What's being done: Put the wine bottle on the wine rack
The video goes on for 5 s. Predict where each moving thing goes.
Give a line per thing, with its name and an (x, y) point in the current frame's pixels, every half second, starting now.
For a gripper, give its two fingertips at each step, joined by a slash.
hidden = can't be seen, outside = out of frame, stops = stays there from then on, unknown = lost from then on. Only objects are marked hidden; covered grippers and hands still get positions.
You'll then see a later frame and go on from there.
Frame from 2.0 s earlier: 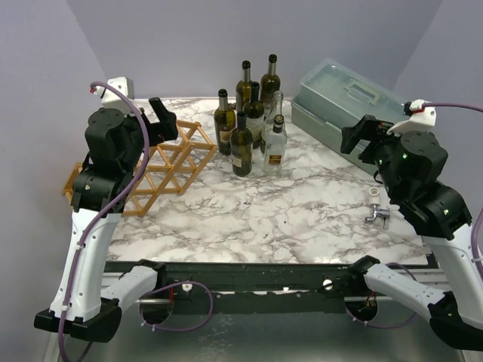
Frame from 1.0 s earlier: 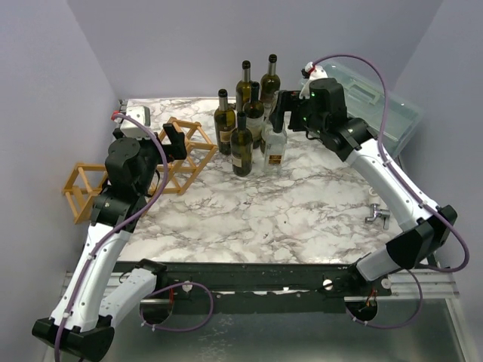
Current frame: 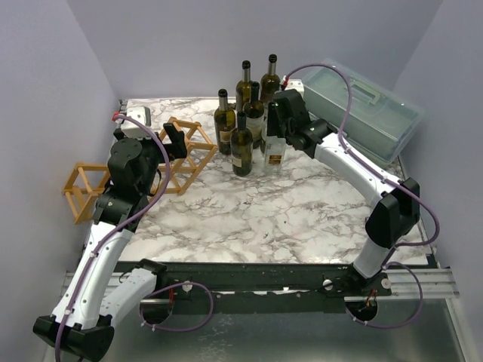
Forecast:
clear square glass bottle: (275, 148) (275, 148) (281, 152) (279, 172) (267, 184) (256, 187) (252, 188) (249, 190) (246, 193) (246, 197) (248, 203)
robot's left gripper: (150, 134)/(182, 131) (151, 134)/(183, 131) (155, 134)/(186, 132) (175, 134)/(203, 138) (217, 150)/(238, 158) (241, 168)/(258, 185) (247, 179)/(261, 201) (249, 182)/(258, 200) (238, 188)/(247, 206) (239, 193)/(247, 211) (244, 200)/(251, 218)
robot's right gripper: (273, 125)/(290, 125) (275, 126)/(283, 126) (281, 131)/(289, 131) (290, 149)/(298, 150) (285, 159)/(291, 161) (269, 160)/(274, 163) (275, 160)/(280, 162) (276, 162)/(280, 164) (273, 194)/(289, 186) (287, 200)/(301, 177) (289, 201)/(290, 168)

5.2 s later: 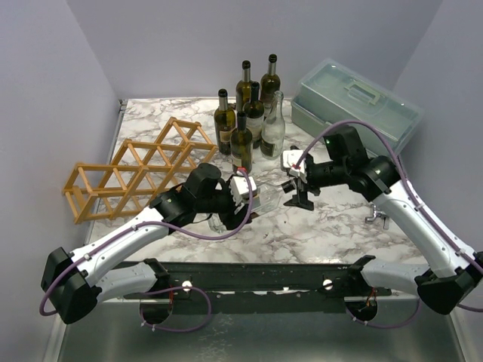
clear square glass bottle: (248, 205) (249, 208) (250, 211) (251, 213) (256, 218) (260, 222) (264, 227) (259, 221) (244, 218) (230, 214) (219, 206)
robot's left gripper: (246, 202)/(252, 220) (247, 205)/(253, 223) (247, 208)/(253, 225) (247, 211)/(252, 228) (245, 216)/(250, 233) (244, 218)/(249, 235) (249, 191)/(259, 219) (232, 161)/(251, 183) (155, 143)/(186, 136) (133, 157)/(162, 144) (136, 164)/(164, 153)
robot's right gripper: (284, 203)/(283, 172) (277, 209)/(274, 180) (265, 216)/(261, 191) (260, 225)/(254, 201) (261, 229)/(256, 204) (260, 230)/(256, 211) (268, 236)/(272, 219) (266, 225)/(273, 211) (246, 236)/(255, 225) (235, 225)/(246, 217) (221, 215)/(232, 209)

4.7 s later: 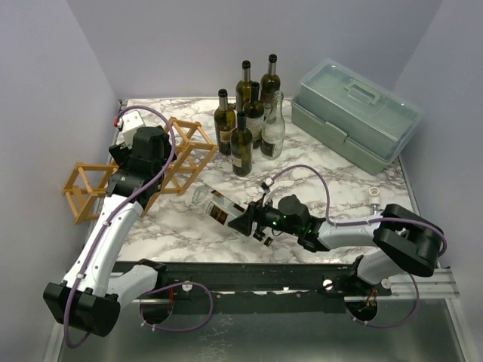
clear square glass bottle: (226, 211) (214, 203) (211, 198) (208, 197) (207, 196) (205, 194) (200, 190) (189, 183) (179, 175) stops
robot's left gripper: (132, 161)/(161, 149) (141, 164)/(168, 153) (149, 164)/(176, 151) (142, 162)/(169, 153) (149, 160)/(167, 156) (150, 162)/(166, 158) (151, 167)/(165, 164) (156, 167)/(164, 166) stops
robot's right gripper: (229, 221)/(240, 214) (216, 212)/(227, 207) (213, 208)/(225, 203) (206, 206)/(218, 201) (207, 205)/(219, 201) (206, 202)/(218, 197) (202, 197)/(212, 192) (193, 191)/(203, 187) (183, 182)/(193, 178) (182, 183)/(196, 176) (188, 188)/(203, 177)

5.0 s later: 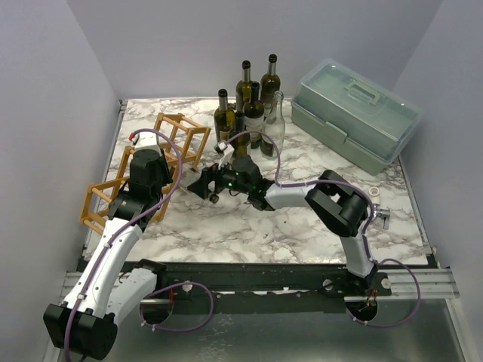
clear square glass bottle: (177, 173) (178, 170) (180, 171) (185, 176) (189, 180) (182, 173) (176, 167) (175, 164) stops
wooden wine rack: (145, 174) (145, 174) (145, 174) (145, 174) (145, 174) (144, 173) (143, 173) (146, 171) (148, 165) stops
robot's left gripper: (156, 167)/(165, 166) (157, 167)/(165, 166) (157, 166)/(165, 165) (157, 166)/(166, 165) (157, 166)/(166, 165) (156, 166)/(164, 165) (156, 166)/(164, 165) (158, 164)/(167, 163) (159, 157)/(167, 156) (154, 159)/(174, 155) (151, 126)/(180, 121)
robot's right gripper: (188, 188)/(203, 177) (197, 202)/(212, 188) (202, 199)/(208, 194) (209, 199)/(213, 196) (213, 208)/(217, 204) (209, 202)/(213, 198) (204, 193)/(208, 188) (200, 192)/(207, 185) (209, 196)/(225, 179) (232, 191)/(254, 177) (244, 167)/(269, 156)

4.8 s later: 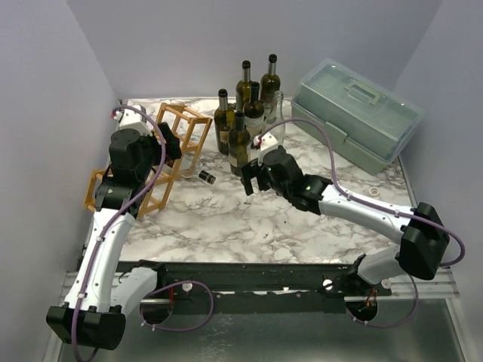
dark green wine bottle: (239, 146) (239, 146) (239, 147) (239, 147) (248, 159) (263, 178) (262, 192) (261, 193) (262, 192) (254, 193) (247, 195)
robot's left gripper: (149, 144)/(177, 138) (160, 118)/(187, 113) (182, 126)/(207, 128) (196, 127)/(220, 134) (206, 131)/(230, 140) (230, 147)/(251, 161) (250, 163)/(268, 185) (252, 165)/(269, 189) (257, 177)/(270, 201) (257, 180)/(267, 200) (248, 184)/(256, 207)
robot's right gripper: (243, 178)/(267, 166) (233, 140)/(261, 131) (231, 119)/(255, 115) (234, 126)/(244, 124) (249, 136)/(257, 137) (279, 157)/(287, 159) (281, 166)/(287, 169) (282, 169)/(288, 172) (285, 166)/(290, 170) (286, 168)/(291, 172) (289, 178)/(313, 174)

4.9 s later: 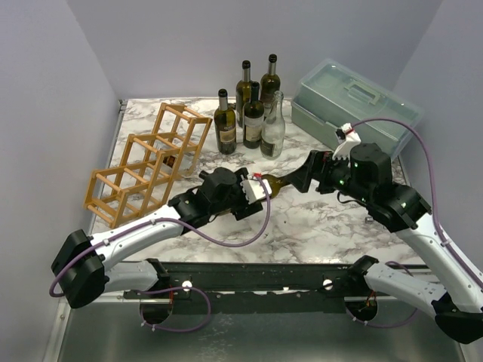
dark green wine bottle: (248, 194) (243, 204) (239, 213) (238, 217) (239, 218) (241, 217) (228, 218) (203, 221) (190, 215) (181, 209) (170, 204)
robot's left gripper: (248, 182)/(256, 204) (246, 197)/(248, 221) (244, 202)/(244, 226) (244, 207)/(243, 231) (243, 210)/(241, 234) (246, 197)/(247, 229) (237, 162)/(252, 196) (194, 124)/(227, 141) (169, 133)/(204, 143) stops
robot's right gripper: (288, 176)/(311, 174) (282, 208)/(301, 195) (275, 227)/(287, 215) (270, 237)/(279, 226) (270, 236)/(274, 231) (273, 235)/(277, 231) (264, 240)/(267, 236) (230, 244)/(233, 240) (214, 235)/(218, 232) (205, 232)/(209, 229) (194, 229)/(198, 226)

